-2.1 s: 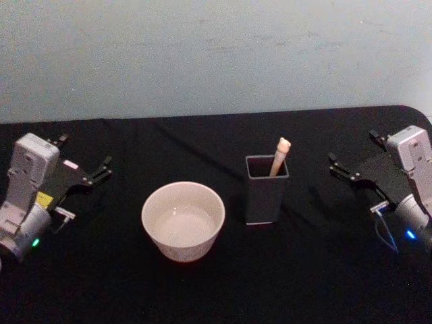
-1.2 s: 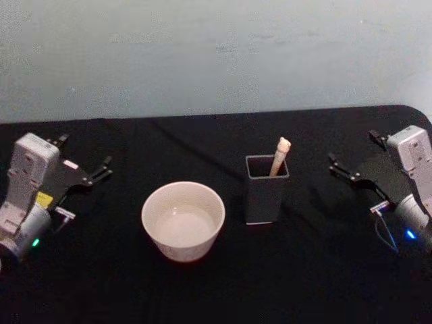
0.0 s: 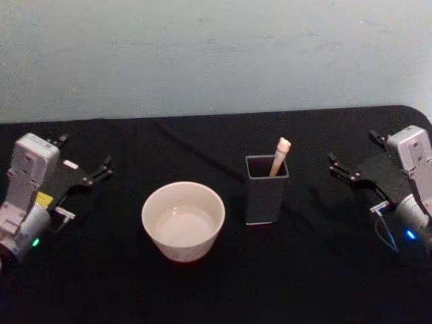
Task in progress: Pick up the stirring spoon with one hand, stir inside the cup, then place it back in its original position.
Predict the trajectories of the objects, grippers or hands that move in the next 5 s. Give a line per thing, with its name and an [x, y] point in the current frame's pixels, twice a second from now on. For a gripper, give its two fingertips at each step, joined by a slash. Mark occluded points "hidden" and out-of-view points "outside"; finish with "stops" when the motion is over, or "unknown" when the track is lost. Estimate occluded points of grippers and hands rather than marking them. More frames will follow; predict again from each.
metal spoon with beige handle: [271, 178] [271, 178] [271, 178] [271, 178] [271, 178] [271, 178] [271, 178] [271, 178] [269, 165] [272, 135] [254, 121]
robot's right gripper: [334, 157]/[372, 135] [324, 155]/[362, 133] [295, 172]/[327, 149] [271, 163]/[301, 143] [264, 156]/[294, 138] [265, 155]/[293, 138] [272, 150]/[286, 142] [277, 148]/[284, 144] [273, 137]/[280, 132] [288, 100]/[296, 94] [266, 91]/[273, 83]

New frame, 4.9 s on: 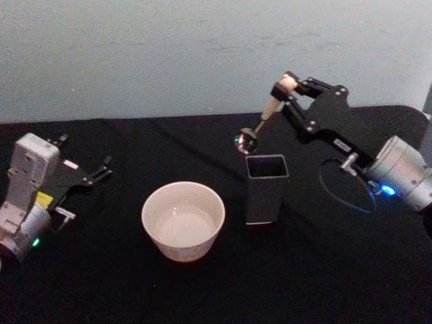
metal spoon with beige handle: [265, 115] [211, 148] [199, 182] [191, 197] [190, 203] [192, 211] [183, 218] [191, 209] [200, 199] [199, 211] [178, 208]
robot's right gripper: [277, 87]/[284, 80] [217, 126]/[223, 116] [194, 172]/[198, 162] [187, 180]/[191, 170] [191, 177]/[196, 167] [203, 186]/[208, 176] [179, 199]/[183, 189] [181, 175]/[186, 166] [195, 172]/[199, 162] [196, 193]/[200, 183] [173, 188]/[177, 178]

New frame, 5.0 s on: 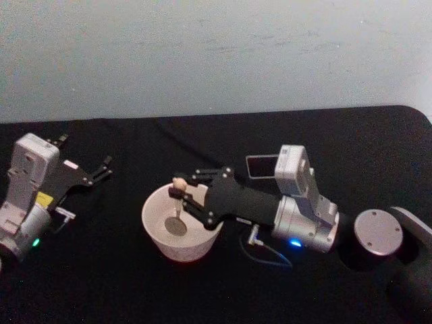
metal spoon with beige handle: [178, 208] [187, 190] [199, 196] [192, 214] [184, 195] [182, 200] [182, 210] [182, 220] [180, 199] [193, 183] [211, 158]
robot's right gripper: [173, 188]/[177, 178] [183, 170]/[188, 161] [199, 174]/[204, 165] [184, 199]/[188, 189] [175, 174]/[180, 165] [189, 166]/[195, 157] [200, 182]/[205, 172] [177, 200]/[182, 190] [176, 174]/[181, 165] [188, 166]/[193, 157] [211, 136]/[217, 126]

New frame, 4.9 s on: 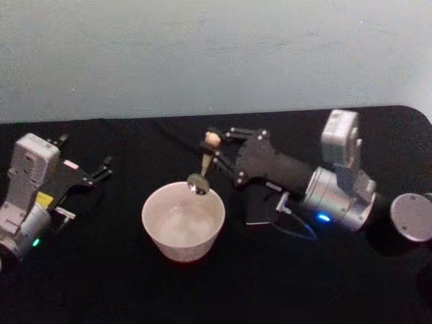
metal spoon with beige handle: [205, 164] [239, 133] [271, 126] [281, 139] [276, 156] [268, 175] [265, 182] [269, 181] [272, 180] [273, 179] [275, 178]
robot's right gripper: [205, 144]/[211, 134] [239, 106]/[246, 96] [286, 102]/[293, 93] [290, 113]/[297, 104] [276, 136]/[283, 128] [267, 158]/[273, 150] [266, 161]/[272, 153] [260, 165]/[275, 148] [255, 172]/[281, 141] [262, 144]/[292, 112] [306, 105]/[346, 86]

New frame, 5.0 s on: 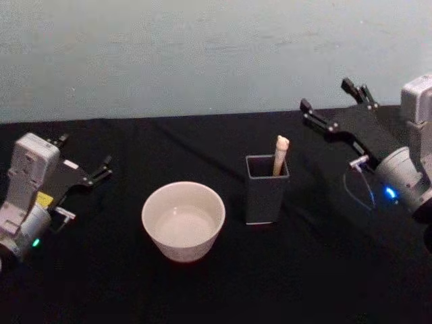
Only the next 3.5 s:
robot's right gripper: [306, 105]/[346, 86] [295, 150]/[330, 132] stops

